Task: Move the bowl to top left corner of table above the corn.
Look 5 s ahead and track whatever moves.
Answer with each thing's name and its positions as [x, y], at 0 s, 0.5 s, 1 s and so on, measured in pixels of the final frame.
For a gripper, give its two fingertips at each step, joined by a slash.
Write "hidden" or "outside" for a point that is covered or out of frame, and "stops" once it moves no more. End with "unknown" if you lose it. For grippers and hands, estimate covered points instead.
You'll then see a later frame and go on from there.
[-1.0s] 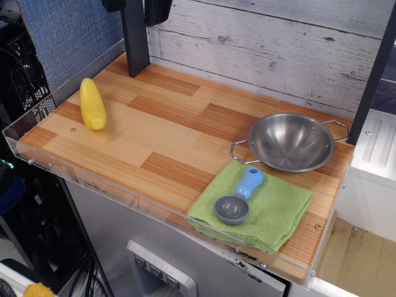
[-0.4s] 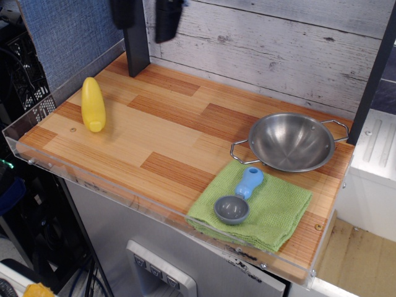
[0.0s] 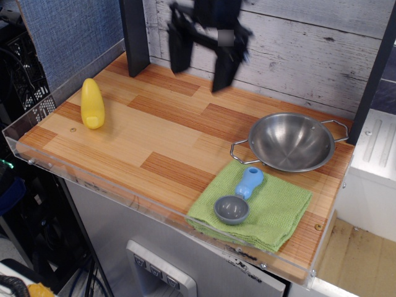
silver metal bowl with handles: [291, 142] [291, 142] [291, 142] [291, 142] [290, 141] [293, 147] [297, 133] [249, 104] [165, 85] [148, 89] [157, 92]
black robot gripper: [179, 71]/[218, 90] [201, 101]/[240, 121] [233, 115]/[270, 135] [240, 123]/[274, 143] [240, 140]/[267, 158] [249, 138]/[262, 147] [252, 119]/[261, 126] [204, 93]/[212, 100] [124, 77]/[132, 83] [111, 80]/[119, 85] [122, 85]/[129, 90]

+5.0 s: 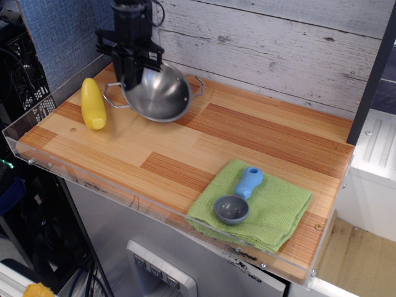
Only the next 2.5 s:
black robot gripper: [122, 85]/[129, 90] [127, 86]/[137, 92] [120, 81]/[144, 89] [116, 71]/[151, 82] [129, 48]/[163, 59] [123, 20]/[160, 35]

